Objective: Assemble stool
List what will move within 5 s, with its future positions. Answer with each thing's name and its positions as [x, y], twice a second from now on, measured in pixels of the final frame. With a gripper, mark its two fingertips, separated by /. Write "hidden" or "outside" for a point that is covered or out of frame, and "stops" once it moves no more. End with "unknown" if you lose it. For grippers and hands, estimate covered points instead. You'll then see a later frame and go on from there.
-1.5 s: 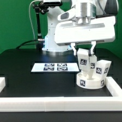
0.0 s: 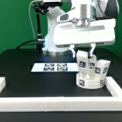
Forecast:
white stool leg: [83, 63] [82, 64] [82, 64] [81, 65] [80, 66] [79, 66] [73, 74] [63, 86] [61, 89] stops
gripper: [78, 58]/[88, 58] [78, 58]/[88, 57] [76, 58]/[86, 58] [76, 60]/[86, 60] [76, 61]/[86, 60] [72, 61]/[91, 61] [70, 61]/[90, 60] [64, 61]/[83, 61] [64, 61]/[83, 61] [61, 68]/[82, 68] [62, 71]/[83, 71]

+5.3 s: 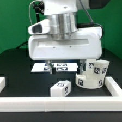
white stool leg: [61, 89] [61, 89] [61, 89] [61, 89] [61, 89] [61, 89] [61, 89] [61, 89] [61, 89] [60, 83] [60, 76]
gripper: [56, 73]/[78, 73] [50, 74]/[72, 75] [40, 82]/[62, 85] [36, 83]/[57, 86] [37, 81]/[57, 85] [39, 77]/[60, 80] [39, 79]/[59, 81] [46, 84]/[66, 86] [47, 91]/[68, 94] [51, 93]/[61, 94] [51, 80]/[62, 81]

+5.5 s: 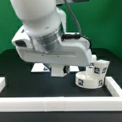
white stool leg: [60, 69] [61, 64] [62, 62] [64, 63] [68, 60] [69, 61] [71, 62] [76, 62] [80, 60] [83, 59] [83, 61]
gripper: [54, 71]/[64, 72] [55, 68]/[65, 68] [55, 63]/[65, 64] [58, 64]/[68, 64] [63, 58]/[72, 58] [63, 58]/[73, 58] [66, 62]/[75, 62] [69, 60]/[79, 60] [76, 56]/[85, 56] [78, 56]/[89, 56] [79, 57]/[89, 57]

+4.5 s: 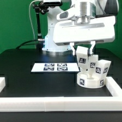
white stool leg: [83, 59] [83, 61] [82, 64] [82, 65] [82, 66] [83, 65] [79, 87] [78, 90] stops
gripper: [78, 56]/[89, 56] [79, 57]/[89, 57] [76, 60]/[86, 60] [78, 62]/[88, 62] [77, 63]/[87, 63] [78, 62]/[88, 62] [72, 63]/[91, 63] [68, 64]/[88, 64] [71, 66]/[92, 66] [74, 70]/[96, 70] [76, 78]/[99, 79]

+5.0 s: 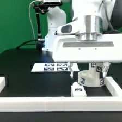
white stool leg: [78, 91] [78, 91] [73, 91] [66, 90] [58, 86] [56, 85] [51, 83] [48, 81] [51, 79] stops
gripper: [76, 78]/[99, 79] [63, 87]/[86, 89] [62, 90]/[81, 91] [61, 90]/[73, 90] [52, 84]/[63, 85] [52, 84]/[62, 85] [43, 79]/[53, 80] [42, 78]/[51, 80] [45, 75]/[55, 77] [45, 73]/[63, 75] [48, 68]/[67, 68]

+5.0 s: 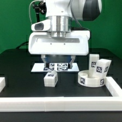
gripper: [48, 68]/[67, 68] [46, 69]/[65, 70] [47, 69]/[66, 69] [39, 69]/[57, 70] [36, 73]/[55, 75] [35, 73]/[54, 75] [33, 73]/[52, 74] [39, 69]/[57, 71] [39, 73]/[58, 74] [40, 80]/[58, 81] [43, 81]/[54, 82]

